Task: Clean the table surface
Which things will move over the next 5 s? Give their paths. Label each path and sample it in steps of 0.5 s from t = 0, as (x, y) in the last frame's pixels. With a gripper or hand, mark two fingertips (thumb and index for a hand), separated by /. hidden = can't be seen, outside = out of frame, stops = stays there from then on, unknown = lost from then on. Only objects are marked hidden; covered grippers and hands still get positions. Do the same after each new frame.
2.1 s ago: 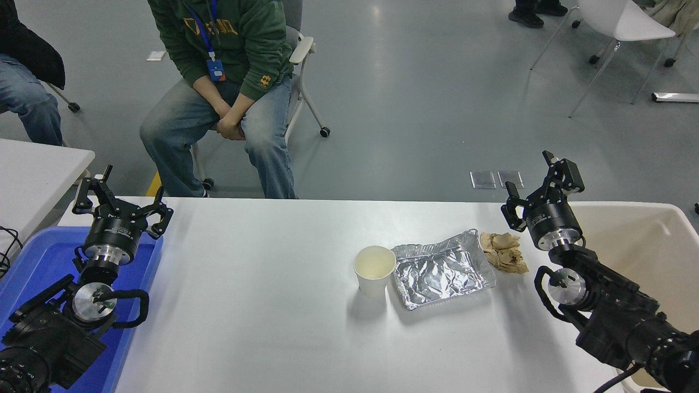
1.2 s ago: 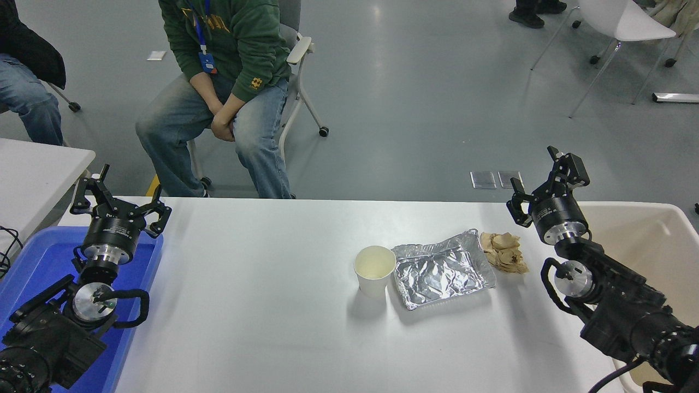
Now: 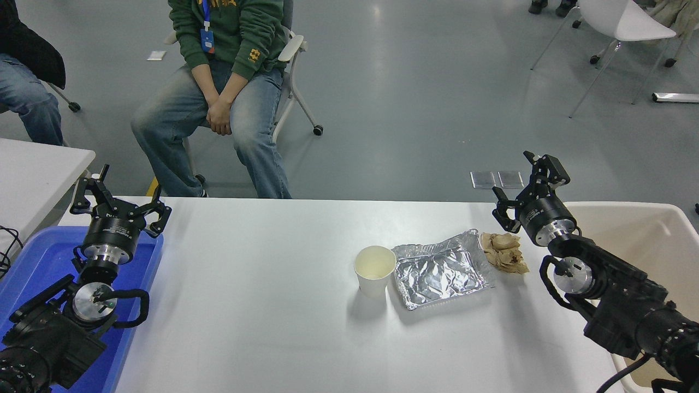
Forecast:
robot's right gripper: (529, 149)/(499, 181) (521, 146)/(493, 180) (510, 144)/(486, 182) (468, 152)/(462, 192) (418, 168)/(436, 199) (393, 231)/(433, 233) (364, 256)/(404, 247) (358, 261)/(398, 256) (364, 257)/(391, 256) (377, 259)/(381, 259) (380, 259)/(380, 259)

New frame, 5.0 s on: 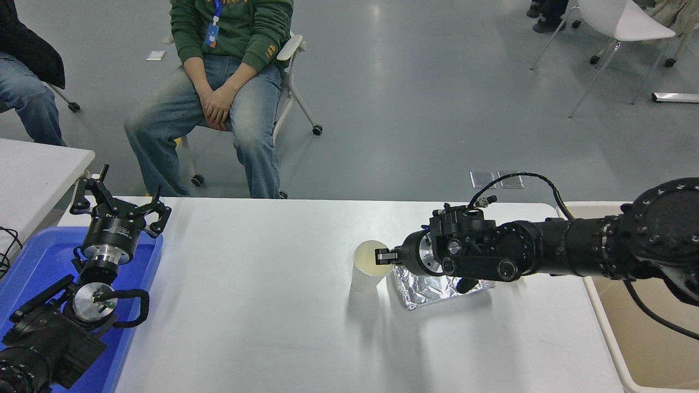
white paper cup: (371, 265) (373, 245) (400, 202) (456, 165) (515, 159) (563, 173) (631, 192) (668, 239) (677, 295) (675, 291) (673, 287)
left hand: (215, 108)/(218, 122) (215, 108)/(218, 122) (215, 108)/(218, 122) (215, 108)/(218, 122) (215, 108)/(218, 122) (215, 108)/(218, 122) (215, 108)/(218, 122) (215, 108)/(218, 122) (215, 108)/(218, 122) (214, 107)/(216, 121) (220, 84)/(217, 94)
robot's right gripper: (380, 258)/(380, 258) (383, 241)/(383, 241) (411, 197)/(411, 197) (479, 163)/(479, 163) (536, 159)/(536, 159) (589, 185)/(589, 185) (652, 209)/(652, 209) (690, 256)/(690, 256) outside (693, 305)/(693, 305) (695, 280)/(695, 322)

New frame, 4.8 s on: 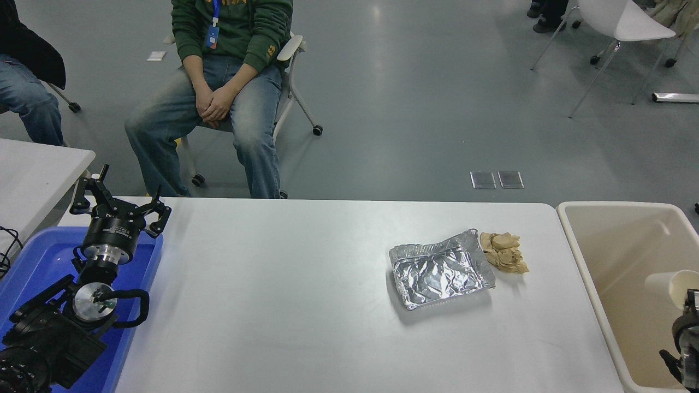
left hand: (212, 105)/(209, 115) (233, 49)/(231, 60) (234, 18)/(236, 27) (236, 15)/(236, 23) (235, 25)/(233, 35) (236, 18)/(235, 27) (240, 14)/(237, 25) (229, 31)/(228, 40) (216, 64)/(212, 76) (203, 86)/(200, 97) (197, 97)/(193, 107)
right hand: (203, 112)/(206, 122) (204, 113)/(203, 122) (181, 63)/(177, 73) (176, 64)/(177, 74) (187, 92)/(186, 102) (186, 84)/(184, 93) (189, 86)/(188, 95) (187, 103)/(188, 113) (197, 102)/(193, 108) stops
robot's right gripper: (694, 283)/(693, 325) (696, 277)/(696, 319) (687, 249)/(684, 290) (679, 232)/(686, 272) (691, 210)/(695, 251) (673, 179)/(663, 220) (605, 163)/(590, 203) (542, 177)/(540, 217) (502, 160)/(510, 199) (547, 145)/(523, 185) (586, 159)/(552, 192)

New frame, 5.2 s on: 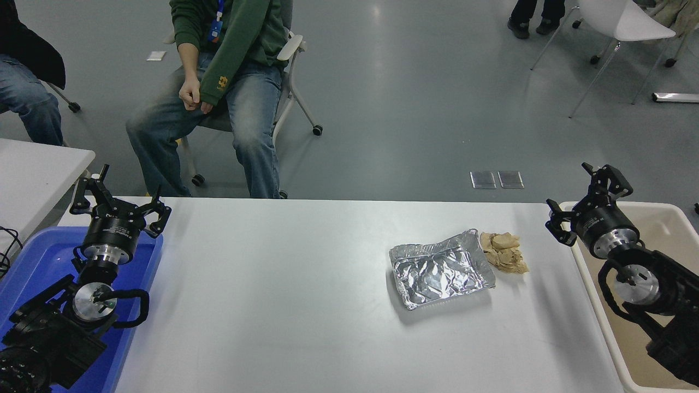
silver foil pouch: (441, 270) (441, 270) (441, 270) (441, 270) (441, 270) (441, 270) (441, 270) (437, 270) (433, 270) (441, 251) (451, 227)
left hand: (198, 97)/(193, 108) (166, 120)/(157, 122) (175, 111)/(170, 118) (210, 99)/(209, 108) (206, 109)/(204, 118) (197, 119)/(194, 129) (200, 106)/(202, 115) (205, 89)/(209, 97) outside outside outside
right hand: (203, 106)/(202, 111) (178, 50)/(171, 66) (185, 31)/(179, 44) (185, 20)/(185, 34) (187, 21)/(189, 35) (186, 26)/(191, 40) (196, 44)/(199, 58) (200, 54)/(201, 67) outside outside outside
robot's right gripper: (588, 160)/(554, 193) (531, 143)/(516, 182) (469, 156)/(482, 188) (449, 203)/(479, 217) (461, 246)/(494, 251) (467, 270)/(501, 271) (456, 274)/(489, 275) (463, 272)/(474, 272) (469, 274)/(469, 274) (463, 265)/(463, 265) (486, 240)/(486, 240)

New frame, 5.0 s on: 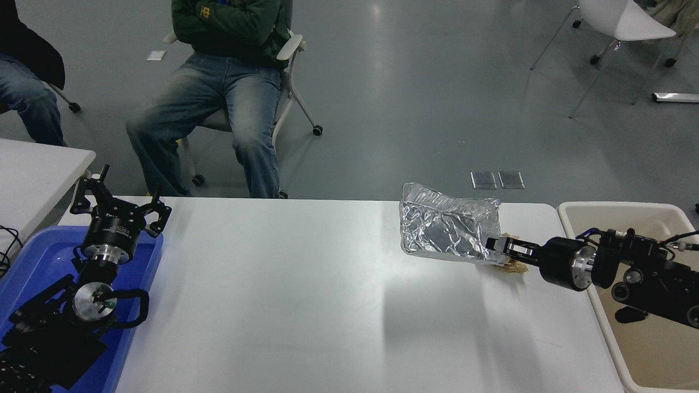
silver foil pouch: (451, 226) (517, 196) (589, 179) (661, 210) (671, 255) (650, 275) (658, 275) (664, 271) (633, 307) (606, 333) (599, 331)
robot's right gripper: (488, 239)/(488, 239) (548, 217)/(548, 217) (631, 202)/(631, 202) outside outside (692, 308)/(692, 308) outside outside outside outside outside

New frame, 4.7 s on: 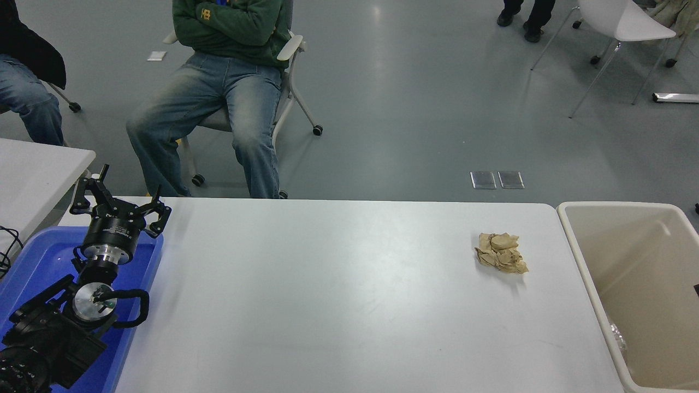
robot's right gripper: outside outside outside (660, 203)/(621, 234) (607, 182)/(563, 208) (583, 168)/(542, 197) (526, 176)/(508, 213) (488, 190)/(501, 219) (463, 213)/(493, 219) (481, 227)/(515, 222) (481, 236)/(516, 229)

